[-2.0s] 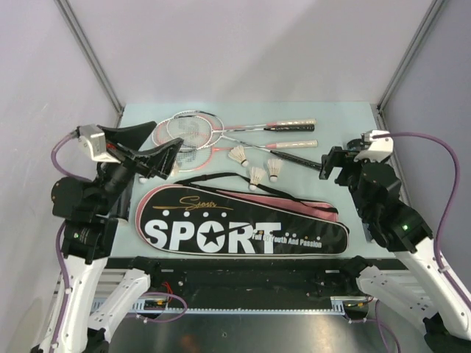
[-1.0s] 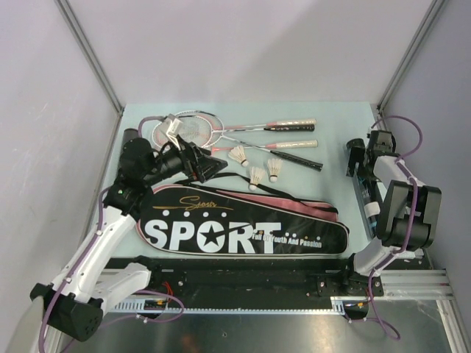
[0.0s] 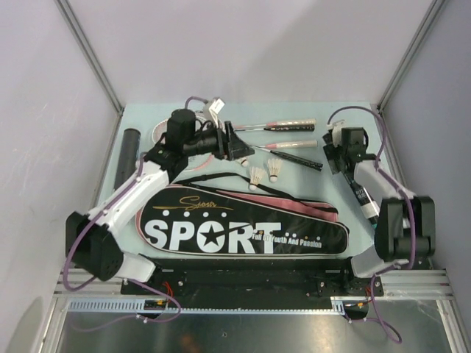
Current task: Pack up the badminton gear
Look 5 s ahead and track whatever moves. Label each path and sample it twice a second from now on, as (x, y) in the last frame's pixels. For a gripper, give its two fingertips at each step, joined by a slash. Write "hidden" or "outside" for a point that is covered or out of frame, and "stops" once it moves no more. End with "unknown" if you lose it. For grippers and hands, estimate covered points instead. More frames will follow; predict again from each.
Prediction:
black shuttlecock tube: (355, 186) (332, 193) (322, 195) (324, 193) (333, 192) (342, 196) (358, 193) (366, 195) (359, 199) (356, 200) (353, 199)
clear plastic tube lid: (330, 138) (294, 156) (279, 163) (280, 164) (281, 163) (280, 153) hidden hidden (305, 183) stops
robot's left gripper: (245, 149)/(254, 151) (274, 154)/(279, 157) (284, 166)/(286, 167) (286, 169)/(286, 169) (293, 175)/(293, 175) (285, 161)/(285, 161) (302, 155)/(302, 155) (307, 177)/(313, 180) (284, 161)/(297, 172) (273, 156)/(283, 167) (277, 165)/(278, 166)
robot's right gripper: (337, 165)/(355, 159) (301, 191)/(314, 175) (300, 194)/(312, 178) (302, 191)/(315, 175) (296, 187)/(313, 167) (304, 183)/(317, 168) (339, 170)/(360, 163) (349, 169)/(373, 163) (335, 176)/(357, 166) (331, 179)/(351, 168) (329, 180)/(349, 169)

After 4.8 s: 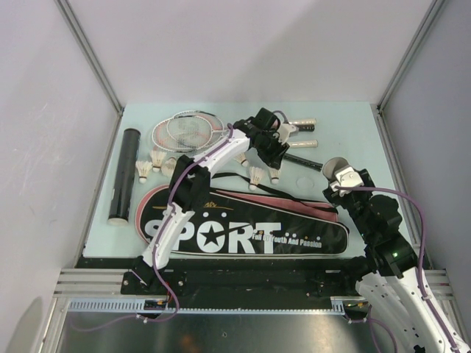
black shuttlecock tube: (356, 200) (347, 196) (337, 196) (335, 196) (336, 196) (339, 196) (341, 196) (341, 201) (338, 200) (333, 199) (332, 199)
white feather shuttlecock: (274, 172) (275, 149) (278, 148) (286, 147) (296, 154) (306, 158) (313, 161) (313, 169) (309, 168) hidden hidden
white feather shuttlecock: (256, 177) (256, 177) (256, 177) (256, 177) (256, 177) (256, 177) (256, 177) (256, 178) (254, 167) (272, 139) (285, 157)
robot's left gripper: (275, 163)/(279, 168) (282, 142)/(282, 142) (279, 139)/(279, 139) (295, 147)/(295, 147) (298, 145)/(298, 145) (297, 154)/(310, 167) (268, 131)/(279, 139) (258, 167)/(266, 174) (259, 172)/(259, 172) (274, 127)/(274, 127) (291, 151)/(291, 151)
robot's right gripper: (330, 180)/(350, 169) (321, 180)/(338, 167) (305, 181)/(319, 165) (302, 180)/(315, 164) (302, 178)/(317, 162) (302, 173)/(318, 158) (311, 178)/(328, 164) (310, 186)/(326, 171) (309, 186)/(324, 170) (303, 185)/(317, 170) (302, 186)/(315, 170)

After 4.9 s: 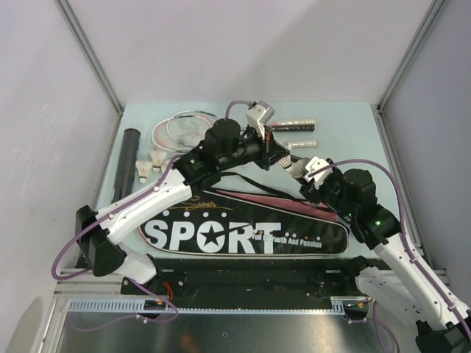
white feather shuttlecock: (284, 157) (295, 156) (303, 157) (309, 159) (310, 161) (310, 163) (310, 163) (310, 163) (301, 168) (299, 172) hidden
white feather shuttlecock: hidden hidden hidden (238, 155) (238, 155) (240, 155) (241, 156) (246, 159) (254, 142) (280, 159) (294, 169)
robot's left gripper: (290, 151)/(290, 151) (300, 149)/(300, 149) (308, 157)/(314, 160) (290, 148)/(296, 155) (236, 129)/(252, 132) (232, 154)/(243, 154) (231, 151)/(245, 154) (243, 157)/(250, 159) (256, 143)/(256, 143) (291, 164)/(291, 164) (296, 175)/(296, 175)
robot's right gripper: (302, 186)/(316, 170) (301, 183)/(315, 167) (302, 175)/(318, 161) (306, 175)/(323, 161) (307, 177)/(324, 162) (306, 179)/(322, 164) (306, 180)/(322, 165) (305, 180)/(321, 165) (302, 184)/(317, 168) (302, 189)/(315, 173) (303, 190)/(316, 173)

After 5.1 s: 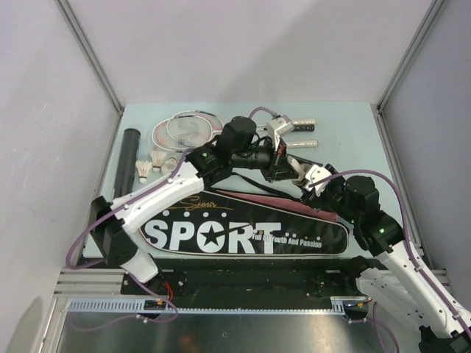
black shuttlecock tube: (335, 204) (337, 206) (339, 207) (342, 209) (344, 210) (345, 211) (345, 211) (355, 210) (366, 211) (367, 212) (368, 214)
white feather shuttlecock: (295, 170) (301, 173) (304, 174) (308, 177) hidden (312, 182) hidden (328, 178) (347, 177) stops
robot's left gripper: (299, 176)/(299, 176) (308, 174)/(313, 182) (298, 176)/(299, 179) (315, 179)/(317, 181) (308, 171)/(309, 172) (318, 179)/(320, 182) (322, 179)/(324, 180) (293, 143)/(308, 159) (301, 163)/(306, 166) (313, 177)/(321, 184) (310, 182)/(316, 186)
robot's right gripper: (303, 190)/(316, 173) (304, 191)/(318, 174) (303, 190)/(317, 173) (306, 193)/(320, 176) (309, 192)/(323, 176) (311, 195)/(326, 178) (311, 193)/(325, 177) (331, 192)/(349, 179) (345, 189)/(367, 181) (342, 189)/(363, 179) (341, 189)/(363, 180)

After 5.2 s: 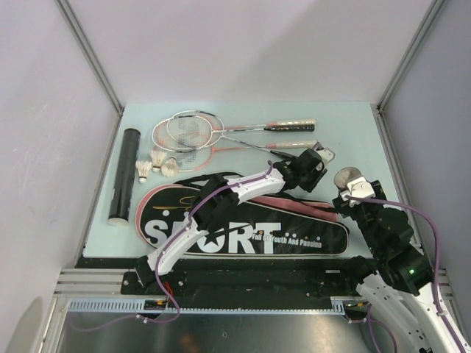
black shuttlecock tube: (369, 214) (359, 206) (337, 195) (333, 193) (332, 192) (333, 191) (335, 192) (339, 193) (340, 198) (338, 203) (337, 209)
clear plastic tube lid: hidden hidden (274, 123) (288, 158) (297, 160) (298, 160) (300, 160) (304, 162) (305, 165) hidden hidden
white feather shuttlecock: (347, 179) (336, 174) (303, 169) (295, 168) hidden hidden hidden hidden hidden hidden hidden
robot's left gripper: (311, 182)/(315, 186) (302, 183)/(302, 183) (275, 127)/(275, 127) (292, 162)/(292, 162) (303, 168)/(303, 168) (301, 168)/(301, 168) (303, 170)/(303, 170) (307, 171)/(307, 171) (311, 182)/(311, 182) (312, 188)/(307, 190) (309, 191)/(303, 195)
robot's right gripper: (340, 189)/(362, 180) (333, 187)/(353, 176) (308, 185)/(320, 168) (298, 183)/(308, 165) (298, 181)/(309, 163) (299, 180)/(311, 163) (300, 180)/(312, 163) (301, 181)/(313, 164) (302, 186)/(313, 168) (303, 192)/(314, 174) (303, 195)/(314, 177)

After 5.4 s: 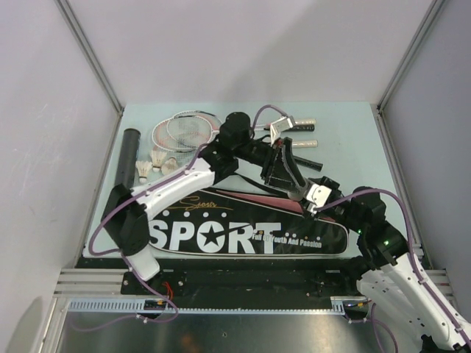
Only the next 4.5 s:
clear plastic tube lid: (296, 190) (297, 182) (297, 180) (297, 179) (297, 179) (295, 183) stops
robot's left gripper: (305, 183)/(302, 190) (277, 151)/(281, 157) (279, 159)/(286, 167) (284, 160)/(291, 169) (297, 166)/(298, 167) (297, 168)/(297, 168) (290, 174)/(290, 174) (293, 169)/(293, 169) (293, 176)/(293, 176) (294, 174)/(294, 174)

